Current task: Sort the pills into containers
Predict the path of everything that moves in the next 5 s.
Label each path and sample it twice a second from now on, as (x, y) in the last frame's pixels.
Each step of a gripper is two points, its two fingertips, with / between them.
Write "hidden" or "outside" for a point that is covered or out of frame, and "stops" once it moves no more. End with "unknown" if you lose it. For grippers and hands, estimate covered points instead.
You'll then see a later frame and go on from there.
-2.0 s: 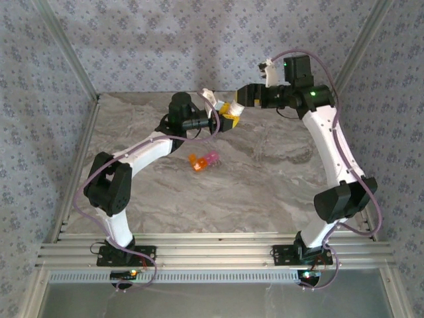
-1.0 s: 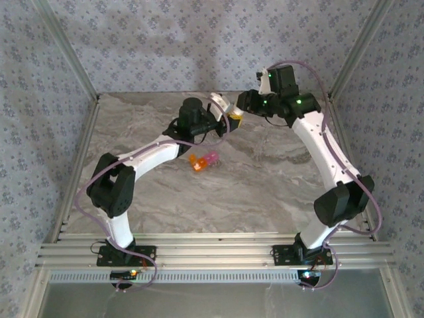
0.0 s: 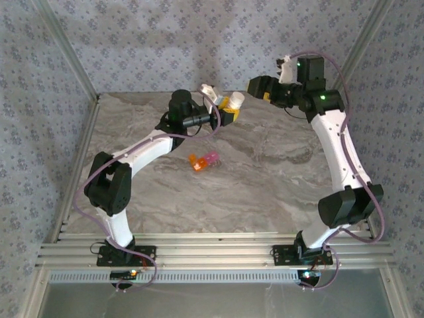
white pill bottle: (235, 105) (236, 111) (236, 113) (237, 114) (236, 107) (238, 108) stops
robot's left gripper: (234, 103)/(238, 111) (238, 109)/(241, 116) (237, 111)/(240, 118) (237, 111)/(243, 118) (234, 106)/(239, 113) (241, 105)/(244, 112) (241, 107)/(244, 114) (241, 111)/(244, 117) (240, 109)/(243, 116) (238, 108)/(243, 116) (236, 105)/(242, 112)
robot's right gripper: (247, 88)/(260, 94) (233, 99)/(246, 99) (236, 103)/(243, 104) (240, 106)/(247, 110) (251, 88)/(264, 97) (238, 93)/(252, 96) (237, 100)/(246, 101) (239, 102)/(246, 105) stops

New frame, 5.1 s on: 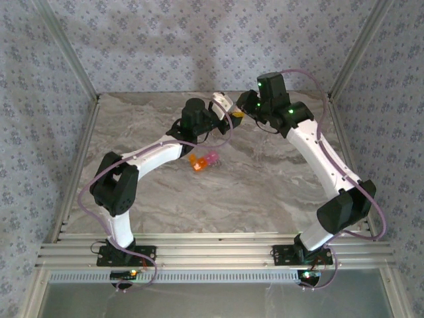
white pill bottle: (238, 110) (251, 118) (264, 138) (268, 153) (269, 159) (269, 160) (269, 160) (269, 160) (269, 160) hidden hidden
robot's left gripper: (236, 105)/(242, 112) (222, 104)/(239, 121) (201, 110)/(221, 123) (192, 117)/(212, 126) (178, 121)/(200, 124) (169, 121)/(191, 120) (168, 119)/(178, 118) (179, 130)/(179, 130) (182, 141)/(182, 141) (184, 144)/(184, 144) (185, 147)/(185, 147)
robot's right gripper: (241, 102)/(247, 106) (259, 106)/(264, 110) (267, 131)/(272, 133) (268, 148)/(273, 149) (266, 155)/(276, 157) (262, 146)/(278, 149) (229, 120)/(243, 122) (213, 150)/(227, 149) (206, 157)/(221, 154) stops

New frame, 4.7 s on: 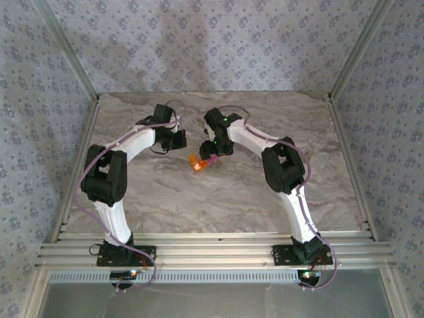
robot's left gripper: (185, 145)/(185, 145) (186, 149)/(186, 149) (188, 153)/(188, 153) (192, 160)/(192, 160) (195, 159)/(195, 159) (196, 161)/(196, 161) (198, 165)/(198, 165) (198, 166)/(198, 166) (199, 168)/(199, 168) (200, 168)/(200, 168) (199, 162)/(201, 162)

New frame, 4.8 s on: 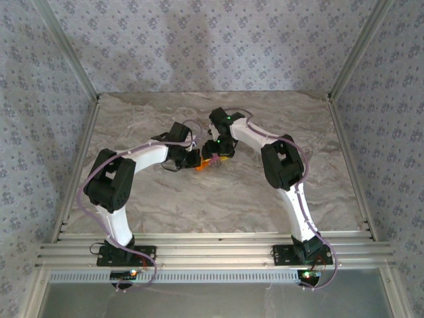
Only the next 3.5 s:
robot's left gripper: (199, 165)/(200, 165) (190, 145)/(199, 144) (163, 127)/(184, 126) (133, 131)/(159, 132) (117, 163)/(143, 161) (125, 157)/(148, 157) (124, 150)/(146, 150) (121, 151)/(143, 150)
robot's right gripper: (207, 160)/(221, 159) (213, 148)/(227, 149) (231, 106)/(249, 110) (288, 110)/(309, 122) (300, 140)/(323, 149) (297, 150)/(320, 157) (286, 152)/(309, 155) (286, 150)/(309, 153)

